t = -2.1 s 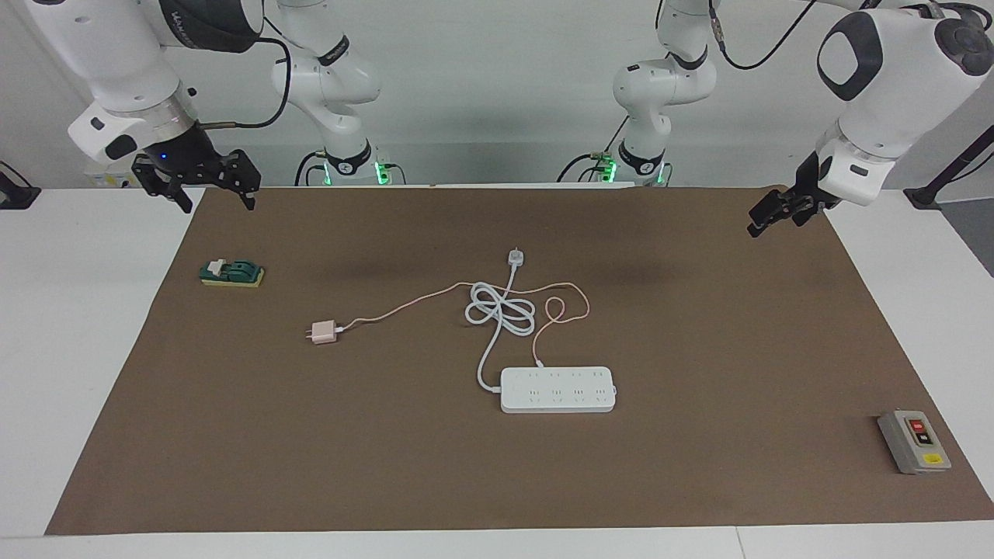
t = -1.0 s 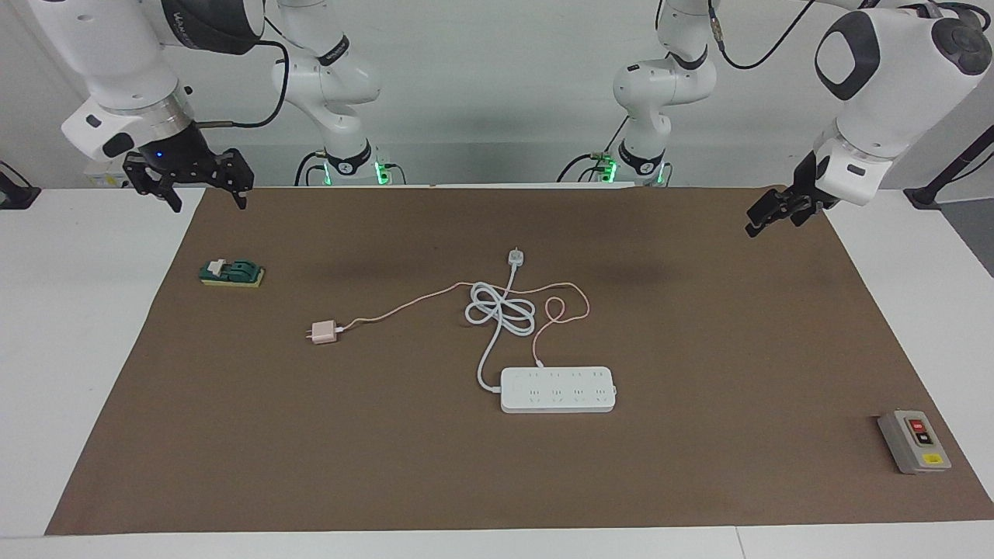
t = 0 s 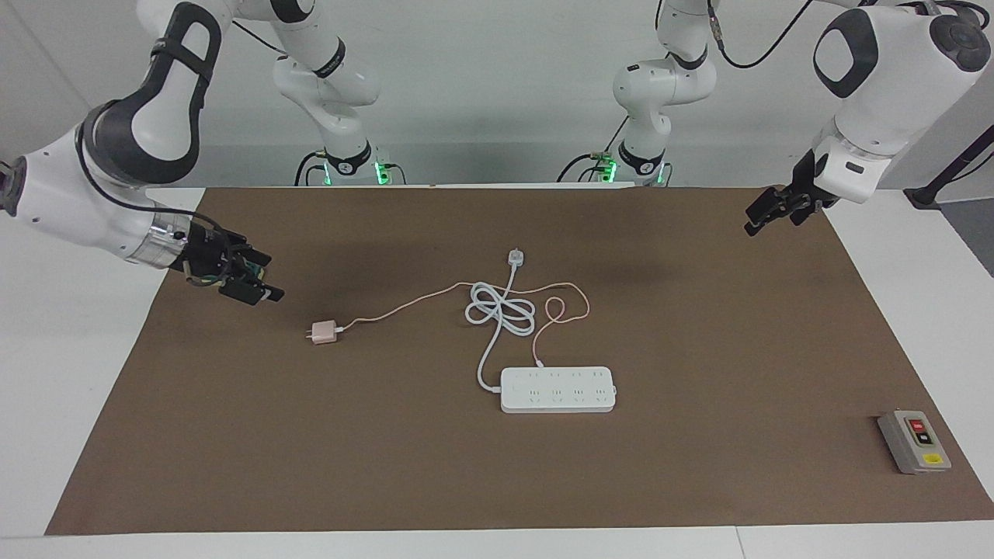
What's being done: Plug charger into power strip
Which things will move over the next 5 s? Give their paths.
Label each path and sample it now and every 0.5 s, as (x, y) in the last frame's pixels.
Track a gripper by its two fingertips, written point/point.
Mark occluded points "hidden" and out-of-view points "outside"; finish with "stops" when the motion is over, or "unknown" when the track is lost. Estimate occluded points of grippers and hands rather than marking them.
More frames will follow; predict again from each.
pink charger with cable: (323, 332) (323, 332) (323, 332) (323, 332) (323, 329) (329, 329) (360, 314) (413, 287) (504, 283) (559, 276) (572, 275)
robot's left gripper: (752, 231)/(793, 221) (753, 237)/(795, 227) (733, 237)/(777, 230) (727, 239)/(770, 230) (699, 238)/(742, 232) (693, 238)/(737, 232) (693, 240)/(737, 234) (674, 238)/(720, 235) (669, 239)/(714, 234) (664, 253)/(697, 254) (676, 269)/(700, 282)
robot's right gripper: (269, 262)/(281, 294) (282, 290)/(286, 326) (302, 300)/(306, 337) (314, 311)/(318, 348) (324, 317)/(329, 347) (327, 324)/(330, 342) (355, 312)/(358, 333) (410, 279)/(413, 302) (512, 275)/(515, 298) (557, 269)/(562, 291) (569, 268)/(574, 289)

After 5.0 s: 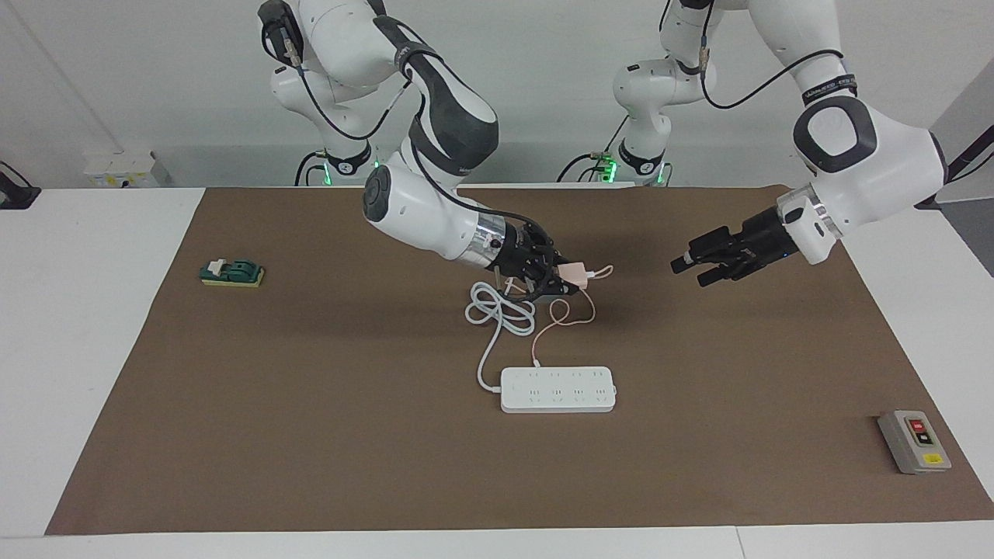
robot's left gripper: (676, 268)/(700, 281) (661, 273)/(672, 294) (635, 270)/(635, 296) (616, 263)/(615, 298) (591, 257)/(592, 293) (583, 254)/(583, 290) (582, 256)/(581, 288) (576, 265)/(576, 289) (573, 264)/(573, 288) (569, 268)/(569, 285) (568, 274)/(568, 283)

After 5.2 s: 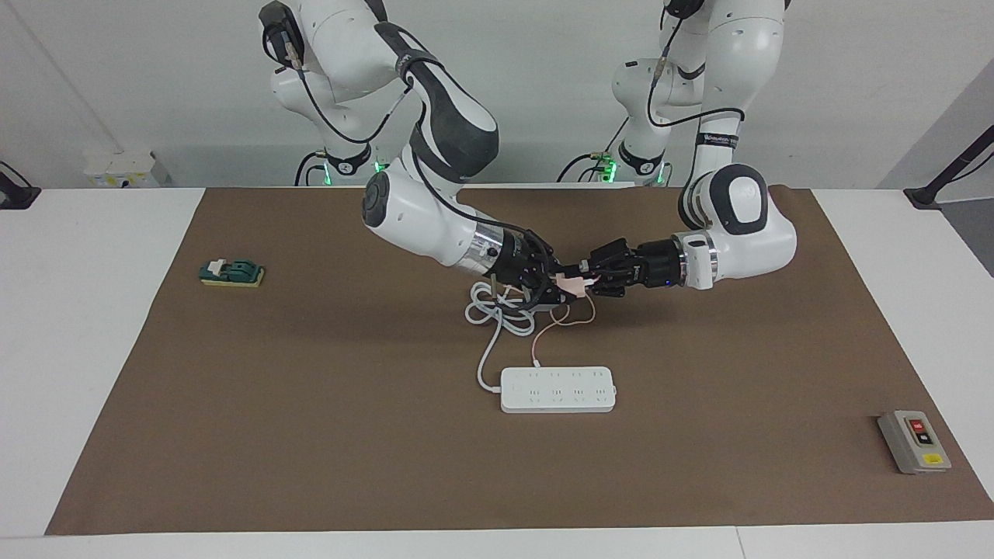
pink charger with cable: (570, 286) (571, 287) (581, 294) (608, 305) (638, 314) (650, 321) (651, 330) (644, 338) (634, 344) (632, 356) (626, 366)
robot's left gripper: (568, 274)/(568, 283) (568, 274)/(568, 283) (576, 280)/(578, 287) (605, 298)/(611, 302) (638, 305)/(647, 309) (647, 310)/(658, 317) (645, 317)/(656, 327) (654, 332)/(663, 344) (637, 335)/(645, 347) (637, 347)/(645, 359) (635, 363)/(640, 375)
robot's right gripper: (568, 276)/(572, 298) (565, 268)/(569, 306) (540, 275)/(542, 322) (487, 285)/(483, 334) (429, 298)/(428, 342) (364, 308)/(388, 337) (282, 299)/(330, 308) (242, 267)/(299, 263) (218, 213)/(279, 209) (220, 205)/(277, 202) (210, 207)/(266, 204)

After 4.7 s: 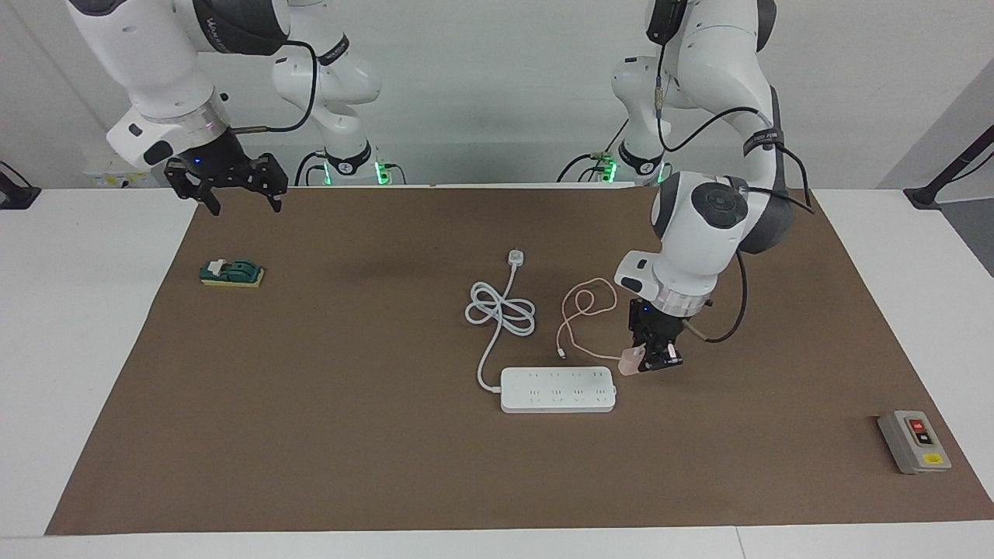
pink charger with cable: (631, 362) (622, 368) (607, 363) stops
robot's left gripper: (637, 356)/(644, 368) (629, 363)/(634, 376) (616, 358)/(620, 371) (616, 358)/(620, 370) (614, 358)/(619, 371) (607, 358)/(611, 370) stops
robot's right gripper: (219, 210)/(276, 207) (206, 203)/(263, 201) stops

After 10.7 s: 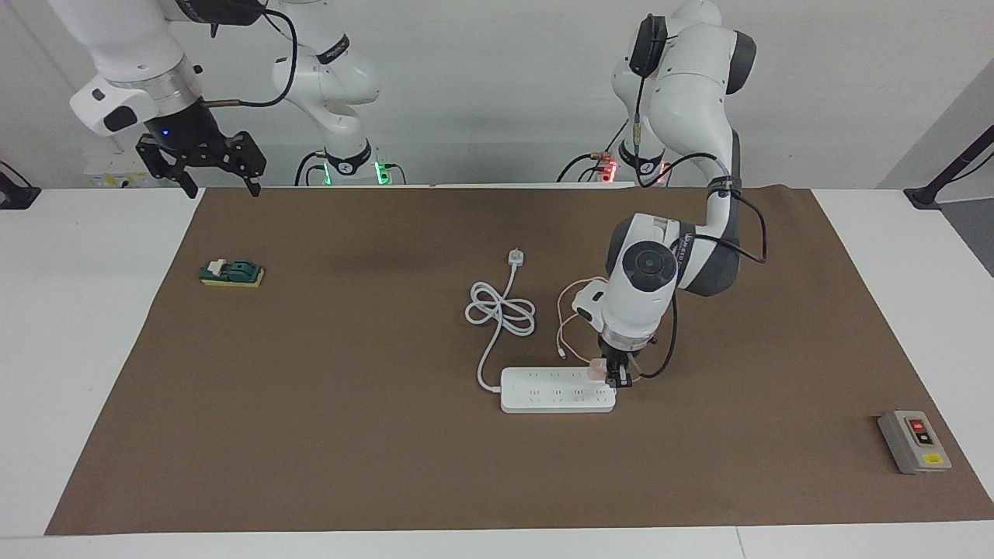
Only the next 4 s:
robot's left gripper: (607, 362)/(610, 380) (597, 364)/(607, 405) (601, 363)/(613, 405) (630, 336)/(648, 379) (670, 290)/(695, 332) (713, 244)/(751, 282) (758, 196)/(811, 223) (764, 197)/(820, 205) (766, 184)/(823, 191)

